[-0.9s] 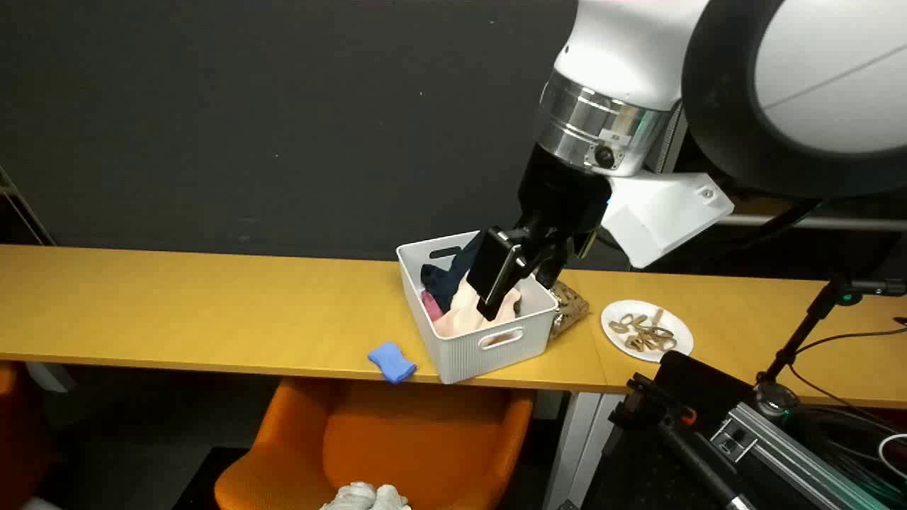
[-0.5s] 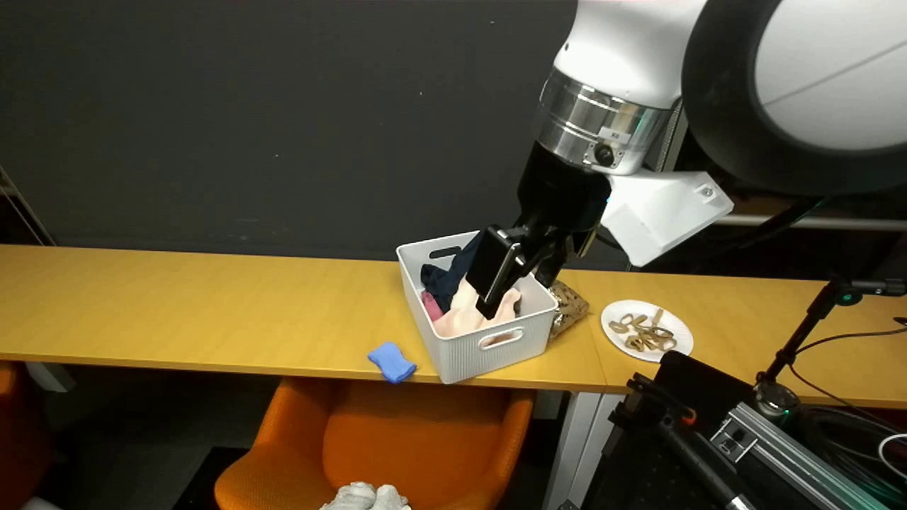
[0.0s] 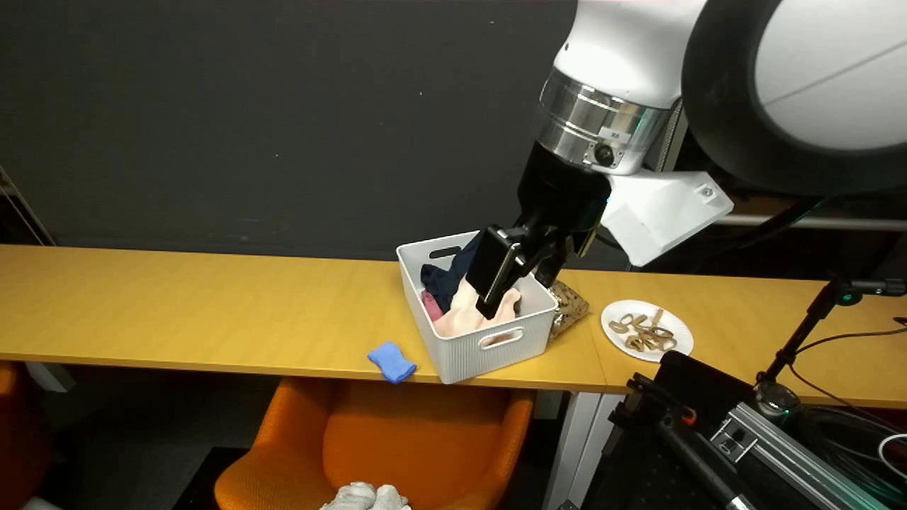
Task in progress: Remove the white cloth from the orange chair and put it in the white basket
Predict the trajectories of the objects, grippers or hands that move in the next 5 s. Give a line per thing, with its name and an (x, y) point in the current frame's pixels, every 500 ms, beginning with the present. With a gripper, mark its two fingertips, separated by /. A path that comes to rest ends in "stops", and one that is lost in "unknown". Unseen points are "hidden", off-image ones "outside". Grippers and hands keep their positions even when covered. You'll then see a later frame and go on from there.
gripper: (539, 282)/(486, 310) (519, 260)/(468, 285) (478, 252)/(436, 275) (452, 319)/(421, 350) (449, 348)/(428, 375) (418, 385)/(395, 409) (423, 424)/(401, 450) (422, 419)/(400, 444) (408, 449)/(384, 475) (392, 497)/outside outside

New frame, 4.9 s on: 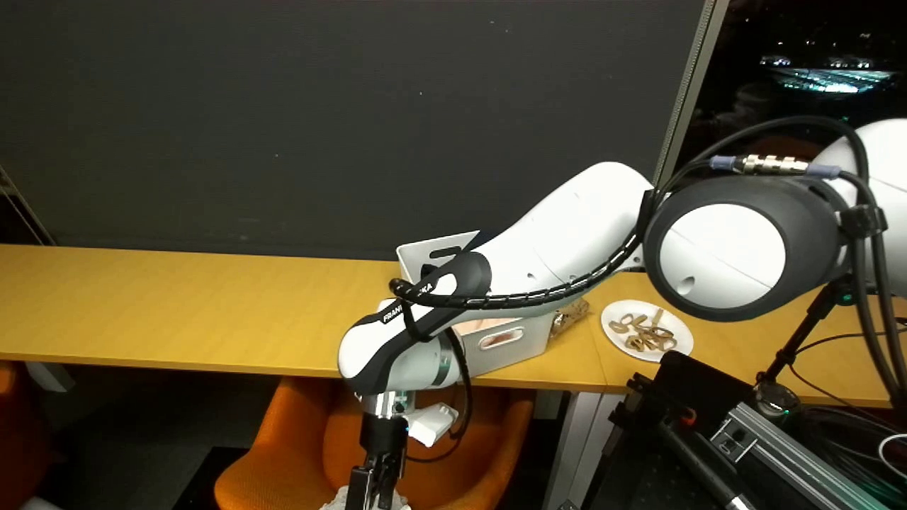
white cloth: (366, 503) (365, 503) (364, 503) (343, 491) (344, 413) (389, 314) (419, 281) (454, 254) (490, 227) (488, 249) (486, 270)
gripper: (385, 508)/outside outside outside (333, 474)/(331, 476) (346, 362)/(344, 363) (387, 260)/(385, 260) (437, 221)/(435, 220) (479, 202)/(477, 201) (508, 167)/(506, 166) (480, 222)/(478, 222) (486, 252)/(484, 251)

